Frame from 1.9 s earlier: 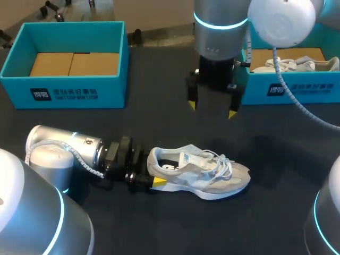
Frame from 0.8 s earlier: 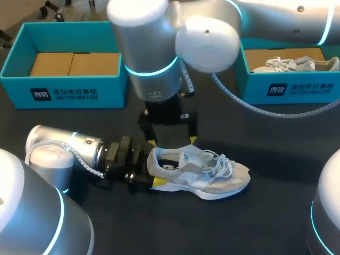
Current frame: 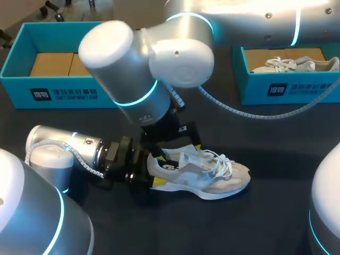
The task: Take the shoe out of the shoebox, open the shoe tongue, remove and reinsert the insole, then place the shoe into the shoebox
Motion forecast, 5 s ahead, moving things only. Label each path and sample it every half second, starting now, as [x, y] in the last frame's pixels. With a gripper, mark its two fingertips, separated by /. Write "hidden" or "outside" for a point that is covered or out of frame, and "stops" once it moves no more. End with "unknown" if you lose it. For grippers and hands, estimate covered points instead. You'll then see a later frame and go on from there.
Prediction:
robot's right gripper: [167, 158]/[196, 150] [171, 160]/[199, 150] [180, 162]/[207, 153] [186, 163]/[214, 156] [188, 161]/[217, 155] [197, 158]/[215, 155] [197, 158]/[207, 157] [204, 158]/[205, 158] [214, 157]/[215, 158] [229, 159]/[230, 159] [236, 163]/[237, 163]

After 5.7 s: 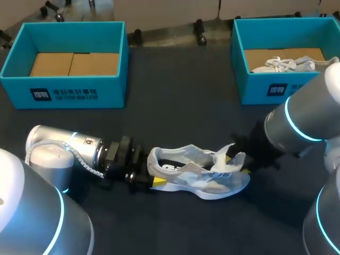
robot's right gripper: [228, 161]/[240, 169] [218, 140]/[242, 150] [205, 124]/[219, 125] [191, 126]/[191, 126] [186, 131]/[186, 131] [170, 143]/[170, 143] [173, 149]/[173, 149] [169, 157]/[169, 157] [175, 164]/[175, 164] [178, 162]/[178, 162] [183, 167]/[183, 167]

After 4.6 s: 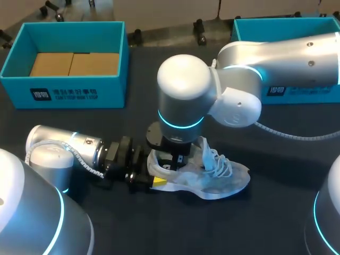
robot's right gripper: [178, 162]/[178, 162] [185, 168]/[185, 168] [194, 165]/[194, 165] [193, 170]/[196, 162] [191, 174]/[194, 164] [187, 183]/[190, 174] [186, 180]/[187, 178] [185, 169]/[185, 168] [190, 171]/[190, 170] [194, 168]/[194, 167] [192, 170]/[194, 155]

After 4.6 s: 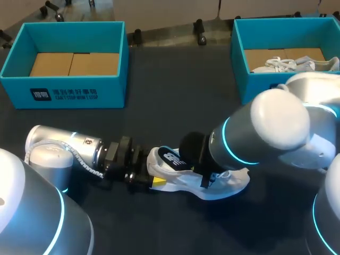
robot's right gripper: [195, 168]/[195, 168] [191, 171]/[193, 153] [184, 165]/[186, 152] [181, 159]/[182, 152] [181, 155]/[181, 155] [180, 154]/[181, 151] [174, 163]/[176, 153] [171, 164]/[173, 157] [176, 157]/[178, 149] [178, 154]/[180, 146] [178, 154]/[180, 144]

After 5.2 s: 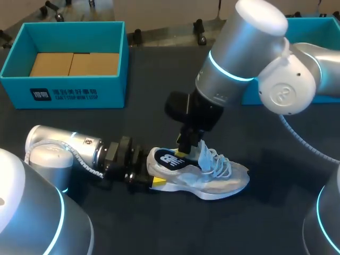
black insole: [193, 169] [193, 169] [193, 169] [193, 169] [193, 169] [189, 166] [184, 162] stops
robot's right gripper: [179, 155]/[180, 145] [177, 158]/[178, 147] [175, 160]/[177, 149] [177, 166]/[178, 156] [178, 160]/[178, 159] [175, 155]/[175, 155] [166, 151]/[166, 150] [165, 154]/[165, 147] [171, 151]/[171, 144] [179, 146]/[179, 140] [180, 146]/[179, 140]

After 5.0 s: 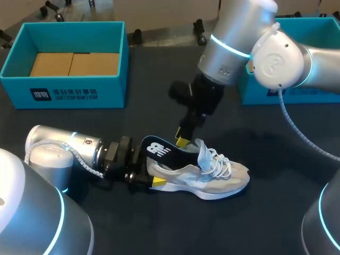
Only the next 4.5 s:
black insole: [183, 161] [183, 161] [183, 161] [183, 161] [182, 160] [178, 156] [175, 149] [167, 130] [166, 113] [169, 107]
robot's right gripper: [180, 146]/[179, 140] [177, 147]/[176, 140] [173, 152]/[171, 146] [171, 157]/[169, 151] [171, 156]/[171, 156] [163, 143]/[163, 143] [165, 140]/[165, 139] [156, 115]/[156, 115] [157, 101]/[157, 100] [163, 97]/[163, 96]

